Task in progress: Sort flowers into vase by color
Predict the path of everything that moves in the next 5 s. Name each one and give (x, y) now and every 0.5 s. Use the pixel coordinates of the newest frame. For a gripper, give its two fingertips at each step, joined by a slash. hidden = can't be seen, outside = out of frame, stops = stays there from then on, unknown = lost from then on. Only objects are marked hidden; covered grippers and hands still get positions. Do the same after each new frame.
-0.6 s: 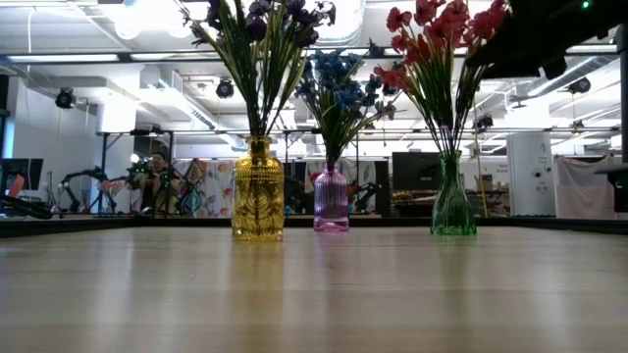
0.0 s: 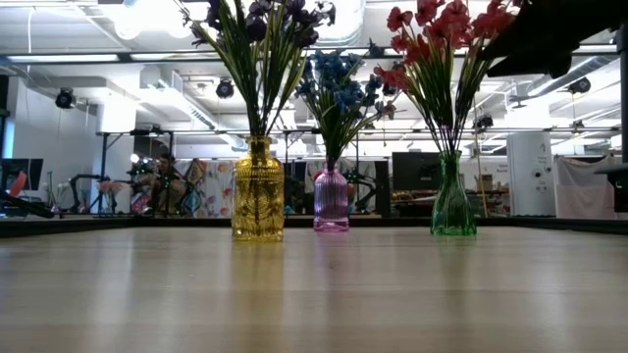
robot's left gripper: outside outside outside outside outside (149, 37)/(127, 19) (145, 37)/(124, 23) (128, 37)/(107, 25) (132, 44)/(114, 33) (139, 53)/(126, 43) (140, 55)/(126, 45)
robot's right gripper: (477, 65)/(484, 78) (497, 73)/(499, 86) (508, 72)/(506, 86) (512, 22)/(500, 46) (507, 26)/(492, 48) (531, 9)/(511, 35) outside/(509, 27) (529, 15)/(503, 39) (518, 28)/(497, 45) stops

